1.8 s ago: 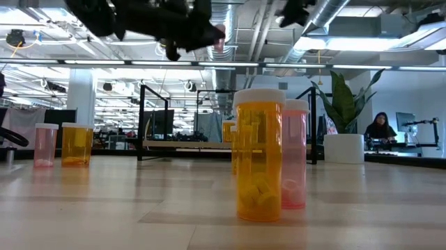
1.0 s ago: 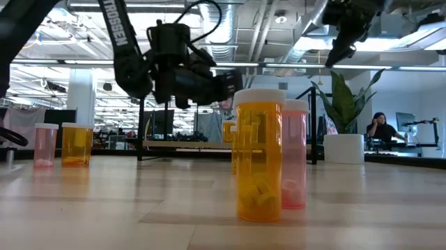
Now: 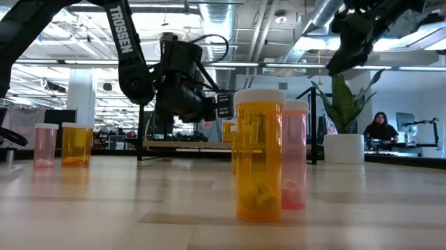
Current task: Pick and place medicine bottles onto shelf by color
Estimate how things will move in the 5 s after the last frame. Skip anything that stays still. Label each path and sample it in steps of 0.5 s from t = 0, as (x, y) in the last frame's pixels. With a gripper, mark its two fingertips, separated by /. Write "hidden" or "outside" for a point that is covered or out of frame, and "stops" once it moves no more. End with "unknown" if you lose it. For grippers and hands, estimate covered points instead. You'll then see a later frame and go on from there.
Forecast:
pink pill bottle with white cap: (208, 117) (207, 119) (206, 120) (206, 122) (206, 122) (207, 123) (208, 123) (207, 125) (207, 128) stops
robot's left gripper: (206, 118)/(211, 118) (202, 121)/(207, 120) (202, 122)/(207, 122) (204, 122)/(209, 122) (203, 123)/(208, 122) (211, 122)/(215, 121) (207, 123)/(212, 122) (207, 124)/(212, 124) (207, 129)/(212, 128) stops
robot's right gripper: (326, 69)/(328, 76) (337, 65)/(338, 72) (343, 61)/(347, 70) stops

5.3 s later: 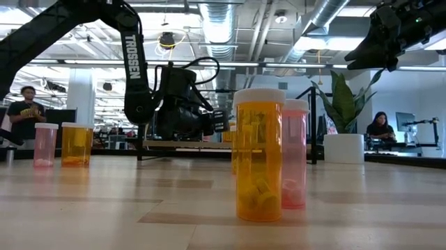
robot's left gripper: (204, 131)/(211, 130) (204, 131)/(211, 130) (205, 130)/(212, 130) (205, 134)/(212, 133) (204, 134)/(212, 133) (203, 123)/(216, 123) (205, 106)/(218, 107) (209, 88)/(213, 89) (209, 110)/(207, 113) (207, 117)/(204, 120) (215, 117)/(211, 121)

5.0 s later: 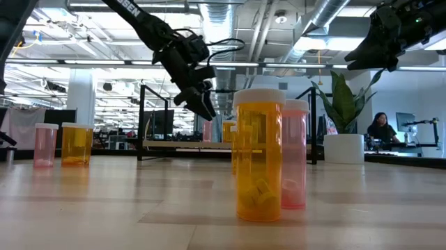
robot's left gripper: (215, 117)/(211, 121) (214, 125)/(211, 128) (211, 127)/(209, 130) stops

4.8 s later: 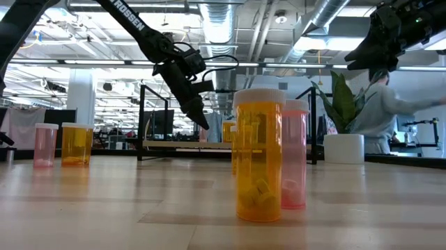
robot's left gripper: (207, 128)/(208, 130) (208, 128)/(208, 129) (206, 128)/(206, 130) (207, 128)/(207, 129) (207, 128)/(208, 129) (206, 128)/(208, 129) (208, 126)/(211, 127) (211, 121)/(214, 122) (215, 104)/(218, 104) (212, 90)/(215, 88) (217, 61)/(226, 57)

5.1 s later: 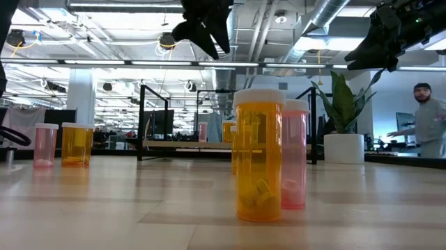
pink pill bottle with white cap: (45, 145) (45, 145) (45, 145) (46, 145) (46, 145) (53, 145) (64, 145) (70, 145) (72, 146) stops
robot's left gripper: (216, 59)/(226, 54) (171, 53)/(188, 47) (93, 48)/(113, 48) (39, 94)/(63, 93) (40, 108)/(62, 110) (40, 131)/(61, 132) (52, 130)/(72, 131) (66, 131)/(85, 131) (69, 138)/(86, 138) (72, 138)/(89, 138) (76, 138)/(87, 137)

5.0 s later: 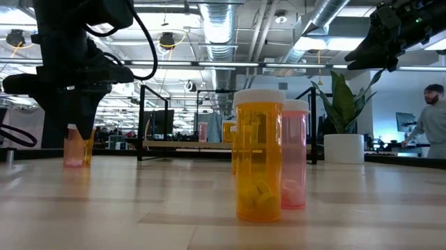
pink pill bottle with white cap: (75, 145) (117, 115) (163, 91) (185, 93) (191, 104) (196, 115) (201, 126) (201, 126) (201, 126) (201, 129) (202, 131)
robot's left gripper: (76, 138)/(87, 137) (118, 110)/(127, 107) (163, 87)/(168, 84) (184, 91)/(188, 89) (202, 108)/(205, 107) (201, 121)/(204, 121) (199, 122)/(202, 122) (199, 122)/(202, 122) (200, 122)/(203, 122) (199, 126)/(202, 126) (199, 127)/(202, 126)

